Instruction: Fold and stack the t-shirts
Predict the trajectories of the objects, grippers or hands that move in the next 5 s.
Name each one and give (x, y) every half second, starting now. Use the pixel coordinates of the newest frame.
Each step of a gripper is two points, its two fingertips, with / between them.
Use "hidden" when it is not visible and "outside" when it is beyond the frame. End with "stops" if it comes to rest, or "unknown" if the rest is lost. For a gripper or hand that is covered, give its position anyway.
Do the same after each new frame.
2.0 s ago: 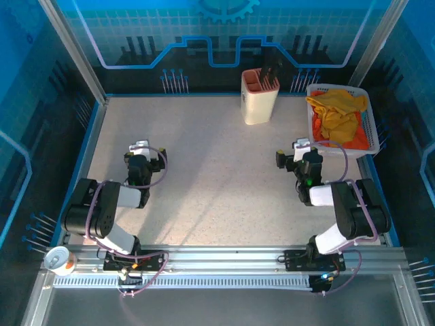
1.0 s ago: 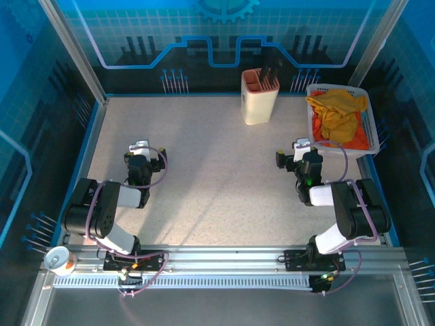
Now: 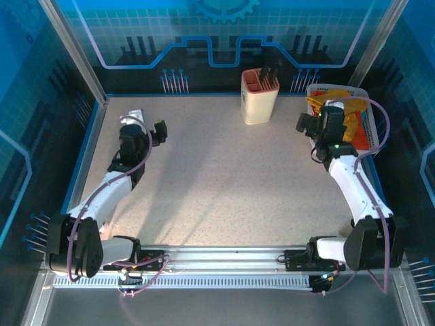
yellow t-shirt: (338, 114) (338, 114) (338, 114) (337, 114) (337, 115) (298, 136) (249, 163) (214, 187) (211, 189) stops
robot's left gripper: (135, 127)/(159, 123) (161, 153)/(178, 150) (163, 171)/(181, 168) (164, 173)/(181, 170) (165, 174)/(182, 171) (168, 175)/(186, 171) (164, 164)/(183, 159) (155, 166)/(175, 162) (167, 173)/(187, 173) (168, 187)/(187, 186) (163, 197)/(182, 193)
robot's right gripper: (306, 119)/(332, 127) (327, 128)/(340, 137) (323, 131)/(333, 138) (326, 132)/(326, 132) (336, 122)/(336, 122) (322, 112)/(322, 112) (256, 117)/(256, 117) (213, 176)/(223, 165) (235, 171)/(258, 167) (243, 180)/(255, 183) (237, 171)/(237, 171)

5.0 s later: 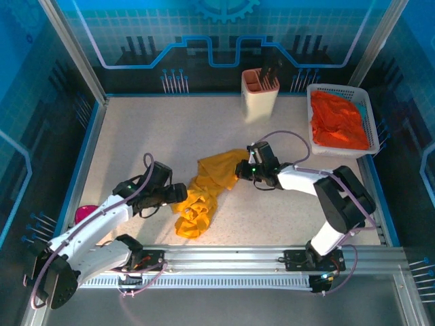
yellow t-shirt: (209, 188) (212, 188) (215, 188) (212, 185) (201, 177) (195, 176) (192, 176) (197, 174) (211, 171) (213, 170) (213, 166)
robot's left gripper: (163, 197)/(182, 194) (168, 202)/(183, 198) (179, 201)/(187, 199) (176, 182)/(177, 182) (171, 164)/(171, 164) (174, 159)/(174, 159) (172, 159)/(173, 159) (168, 154)/(170, 154) (162, 144)/(164, 144) (161, 130)/(164, 131) (168, 115)/(171, 116)
robot's right gripper: (237, 171)/(237, 171) (264, 159)/(267, 160) (259, 169)/(275, 173) (257, 185)/(263, 186) (260, 166)/(264, 167) (233, 179)/(245, 179) (231, 183)/(231, 183) (255, 160)/(255, 160) (289, 147)/(289, 147) (295, 150)/(295, 150) (291, 155)/(291, 155)

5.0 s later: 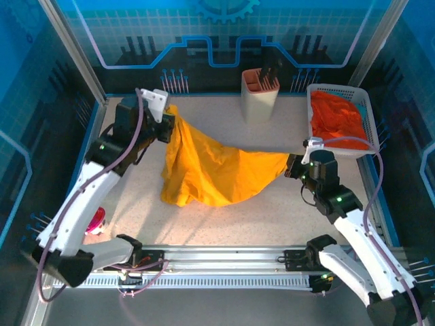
yellow t-shirt: (213, 166) (218, 169) (222, 171) (223, 171) (223, 171) (227, 164) (226, 165) (226, 165) (226, 165) (225, 166) (219, 171)
robot's left gripper: (168, 116)/(171, 117) (164, 113)/(186, 116) (156, 181)/(174, 176) (165, 208)/(181, 201) (174, 199)/(179, 197) (179, 172)/(180, 172) (187, 145)/(198, 144) (169, 178)/(181, 177) (176, 178)/(185, 177) (181, 177)/(181, 177) (180, 168)/(182, 168)
robot's right gripper: (292, 155)/(292, 155) (287, 150)/(287, 150) (287, 158)/(287, 158) (287, 163)/(287, 163) (291, 175)/(291, 175) (289, 170)/(289, 170) (284, 149)/(290, 150) (277, 155)/(299, 161) (276, 165)/(298, 172) (276, 167)/(298, 174) (278, 168)/(300, 176)

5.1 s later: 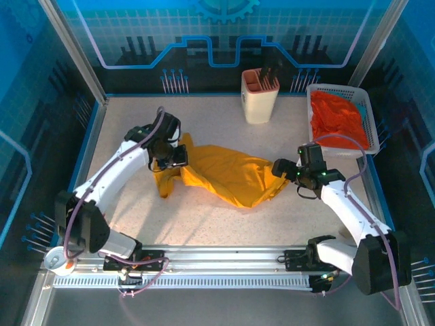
yellow t-shirt: (218, 172) (217, 172) (217, 172) (217, 172) (216, 173) (214, 177) (213, 181) (211, 185) stops
robot's left gripper: (182, 164)/(185, 164) (185, 160)/(197, 158) (178, 174)/(187, 171) (179, 193)/(187, 190) (188, 187)/(191, 186) (189, 204)/(192, 203) (182, 210)/(192, 206) (173, 185)/(181, 183) (181, 183)/(183, 182) (198, 174)/(200, 173) (192, 179)/(204, 177)
robot's right gripper: (277, 168)/(299, 176) (278, 170)/(301, 177) (276, 171)/(298, 178) (274, 171)/(293, 176) stops

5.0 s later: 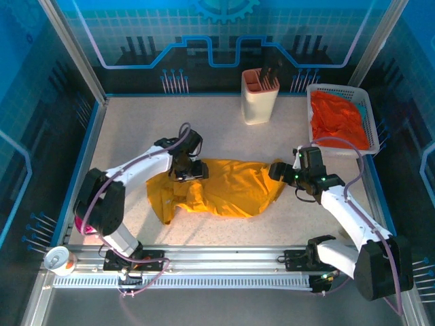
robot's left gripper: (192, 179)/(204, 177) (182, 188)/(192, 185) (187, 197)/(195, 193) (186, 198)/(194, 195) (191, 188)/(191, 188) (175, 180)/(176, 180) (176, 186)/(176, 186) (168, 186)/(168, 186) stops
robot's right gripper: (273, 171)/(290, 176) (272, 171)/(289, 176) (272, 171)/(289, 176) (272, 171)/(289, 177) (277, 174)/(292, 179) (273, 183)/(281, 187) (273, 178)/(273, 178) (266, 152)/(266, 152) (243, 155)/(258, 155) (268, 168)/(276, 169) (263, 172)/(269, 173)

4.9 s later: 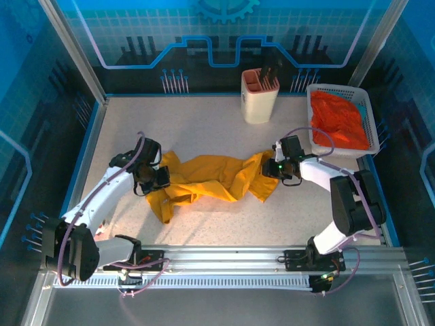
yellow t-shirt: (209, 181) (209, 181) (209, 181) (208, 179) (213, 160) (216, 156) (214, 163) (211, 171) (208, 178) stops
robot's left gripper: (166, 185)/(166, 185) (165, 185)/(166, 185) (165, 185)/(166, 185) (162, 176)/(162, 176) (165, 138)/(165, 138) (159, 119)/(159, 118) (149, 182)/(150, 182) (142, 198)/(152, 194) (156, 190)/(166, 187) (161, 184)/(171, 181) (159, 182)/(170, 179)
robot's right gripper: (264, 171)/(270, 172) (263, 169)/(268, 170) (263, 170)/(267, 170) (273, 161)/(273, 161) (284, 135)/(284, 135) (294, 131)/(294, 131) (268, 192)/(268, 192) (260, 207)/(281, 209) (266, 174)/(287, 182) (263, 168)/(270, 172) (244, 164)/(244, 164)

